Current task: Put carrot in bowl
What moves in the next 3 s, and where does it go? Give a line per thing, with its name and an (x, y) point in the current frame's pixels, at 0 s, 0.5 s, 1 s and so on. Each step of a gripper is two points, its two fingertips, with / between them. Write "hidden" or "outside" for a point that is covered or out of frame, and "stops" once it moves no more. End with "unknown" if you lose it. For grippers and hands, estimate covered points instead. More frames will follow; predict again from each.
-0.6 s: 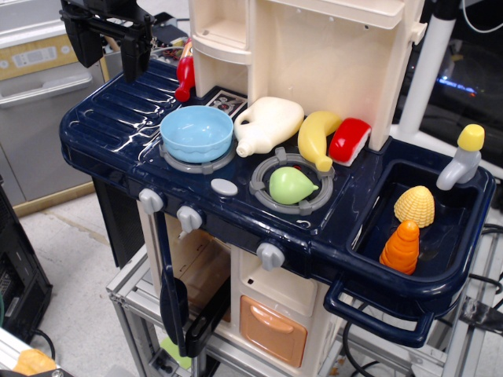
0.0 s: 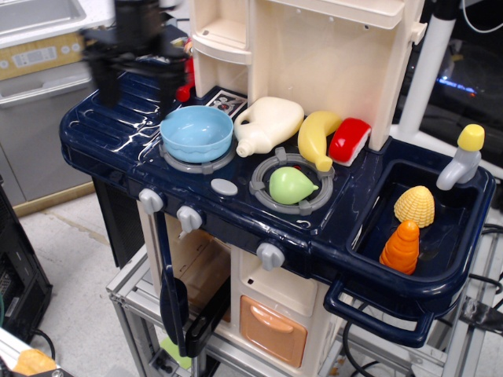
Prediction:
orange toy carrot: (401, 249) (401, 249) (401, 249) (401, 249) (401, 249) (398, 243) (391, 224)
black robot gripper: (108, 104)/(166, 116) (224, 146)/(285, 134) (343, 179)/(383, 151) (395, 225)/(412, 193) (402, 252)/(415, 223) (401, 251)/(410, 231) (395, 224)/(405, 208)

